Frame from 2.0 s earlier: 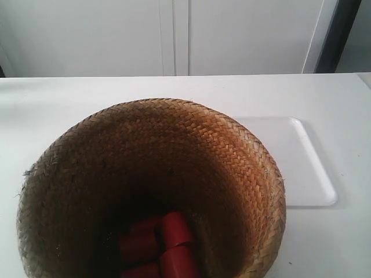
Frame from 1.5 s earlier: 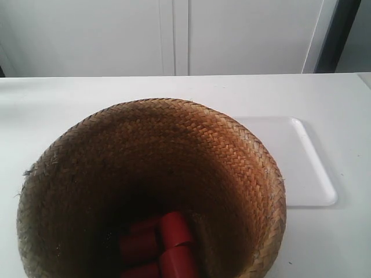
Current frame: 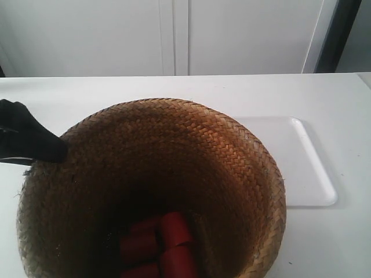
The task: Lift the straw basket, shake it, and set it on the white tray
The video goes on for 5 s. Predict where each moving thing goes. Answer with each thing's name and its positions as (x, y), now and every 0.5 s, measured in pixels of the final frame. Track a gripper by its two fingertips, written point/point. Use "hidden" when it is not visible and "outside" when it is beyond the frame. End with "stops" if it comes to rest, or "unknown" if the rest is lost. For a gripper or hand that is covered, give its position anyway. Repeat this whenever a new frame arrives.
woven straw basket: (152, 206) (147, 207) (146, 209) (145, 210) (148, 212) (148, 213) (148, 213) (150, 214) (160, 188) (177, 164) (179, 152)
pile of red cylinders: (159, 250) (159, 251) (159, 252) (159, 253) (161, 254) (161, 254) (161, 254) (161, 254) (165, 221) (174, 189) (174, 184)
left gripper: (66, 152)/(51, 163) (60, 159)/(49, 167) (62, 156)/(51, 164) (62, 156)/(51, 164) (66, 156)/(55, 164) (68, 156)/(56, 164) (68, 157)/(56, 165) (68, 156)/(57, 165) (79, 121)/(66, 130) (79, 94)/(66, 104) (35, 84)/(26, 95)
right gripper: outside outside outside outside outside outside outside (225, 119)/(246, 134) (233, 131)/(249, 140) (255, 101)/(269, 111) (281, 75)/(296, 87)

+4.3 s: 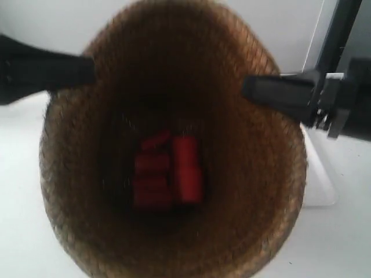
woven straw basket: (173, 147) (180, 172) (177, 122) (177, 136) (171, 194) (169, 169) (172, 122) (192, 126) (237, 101) (272, 103) (290, 94)
pile of red cylinders: (169, 171) (177, 199) (169, 160) (188, 98) (163, 229) (183, 168) (171, 147) (184, 163) (221, 145) (250, 153) (278, 141)
left gripper: (94, 69)/(80, 80) (55, 107)/(43, 117) (6, 49)/(0, 61) outside (34, 118)/(22, 127) (19, 119)/(7, 128) outside (81, 75)/(67, 83) (135, 54)/(123, 62) (193, 58)/(183, 63) (220, 53)/(210, 59)
right gripper: (243, 87)/(258, 97) (271, 101)/(285, 112) (297, 36)/(312, 49) (308, 69)/(322, 81) (275, 115)/(289, 125) (279, 100)/(293, 111) (311, 26)/(326, 34) (292, 35)/(306, 44) (315, 26)/(326, 38) (345, 52)/(353, 61) outside

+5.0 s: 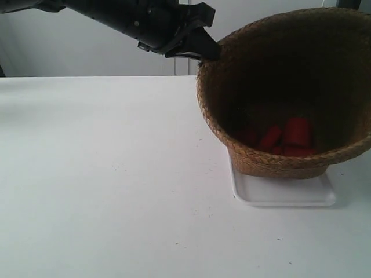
woven straw basket: (290, 94) (293, 105) stops
pile of red cylinders: (278, 141) (278, 151) hidden hidden hidden hidden hidden hidden hidden hidden hidden
left gripper: (220, 53)/(210, 59) (221, 62)/(208, 68) (212, 64)/(185, 69) outside outside outside (16, 202)/(6, 211) outside outside outside outside

